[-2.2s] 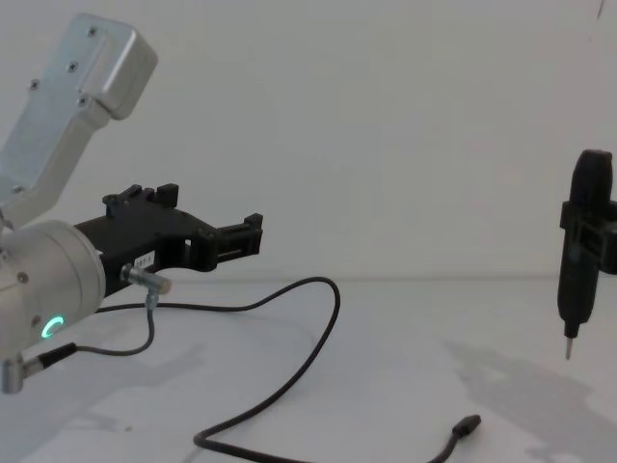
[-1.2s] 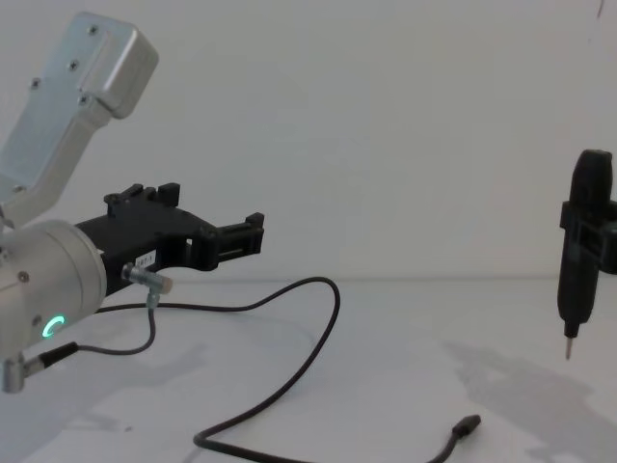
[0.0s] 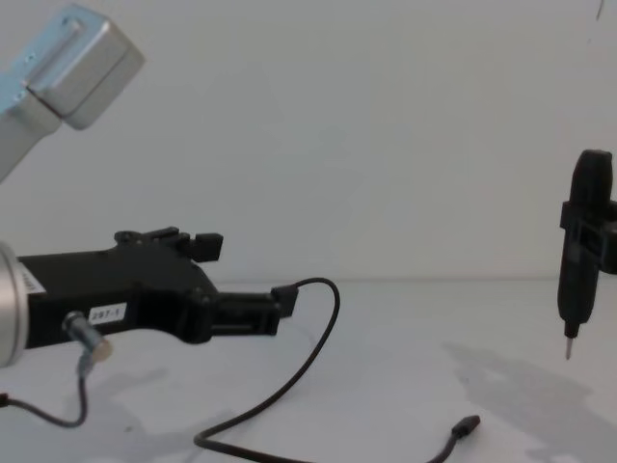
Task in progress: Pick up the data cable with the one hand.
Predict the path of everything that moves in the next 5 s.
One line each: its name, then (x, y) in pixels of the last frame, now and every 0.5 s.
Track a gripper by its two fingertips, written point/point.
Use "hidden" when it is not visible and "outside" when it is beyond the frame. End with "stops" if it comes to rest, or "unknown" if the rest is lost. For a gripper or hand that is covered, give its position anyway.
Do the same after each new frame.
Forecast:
black data cable: (291, 380) (291, 380) (291, 380) (291, 380) (291, 380) (291, 380) (291, 380) (286, 376) (280, 372) (274, 357) (269, 325)
black tester pen: (583, 244) (583, 244) (583, 244) (583, 244) (583, 244) (583, 244) (583, 244) (584, 237) (584, 229) (576, 192) (555, 111)
left gripper: (290, 299)/(216, 246) (305, 370)/(243, 286) (330, 439)/(282, 321) (349, 449)/(303, 349) (369, 459)/(323, 376) (389, 461)/(341, 398) (410, 461)/(356, 418) (403, 456)/(362, 423) (388, 448)/(365, 424) (372, 412)/(359, 395) (354, 334)/(342, 318)
right gripper: (566, 217)/(594, 213) (566, 217)/(594, 213) (566, 217)/(594, 213) (566, 217)/(594, 213) (566, 217)/(594, 213) (566, 217)/(594, 213) (566, 217)/(594, 213) (567, 210)/(594, 207) (567, 201)/(595, 199) (562, 161)/(589, 161) (547, 73)/(572, 77)

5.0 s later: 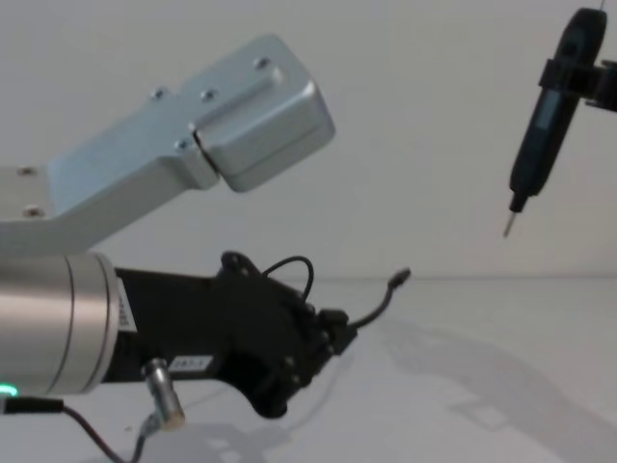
black data cable: (269, 325) (270, 315) (270, 306) (271, 296) (272, 299) (273, 302) stops
black tester pen: (555, 111) (525, 74) (494, 37) (464, 0) (442, 39) (419, 78) (397, 117) (395, 121) (397, 108) (403, 90) (406, 104)
left gripper: (354, 334)/(342, 318) (351, 319)/(339, 303) (347, 304)/(336, 288) (344, 288)/(333, 273) (345, 292)/(334, 277) (346, 296)/(335, 281) stops
right gripper: (547, 73)/(572, 77) (518, 49)/(542, 51) (489, 24)/(512, 26) (460, 0)/(482, 0) (434, 30)/(456, 29) (409, 60)/(429, 57) (384, 91)/(403, 86) (381, 95)/(401, 90) (384, 81)/(403, 77) (390, 63)/(409, 60) (393, 77)/(412, 74)

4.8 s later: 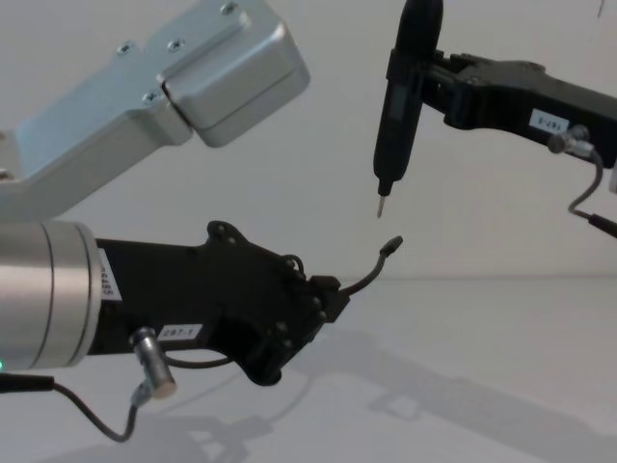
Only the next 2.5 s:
black tester pen: (405, 95) (408, 117) (420, 123) (423, 125) stops
right gripper: (392, 68)/(412, 65) (394, 92)/(414, 87) (407, 98)/(426, 94) (410, 99)/(429, 94) (412, 100)/(432, 95) (415, 100)/(434, 95)

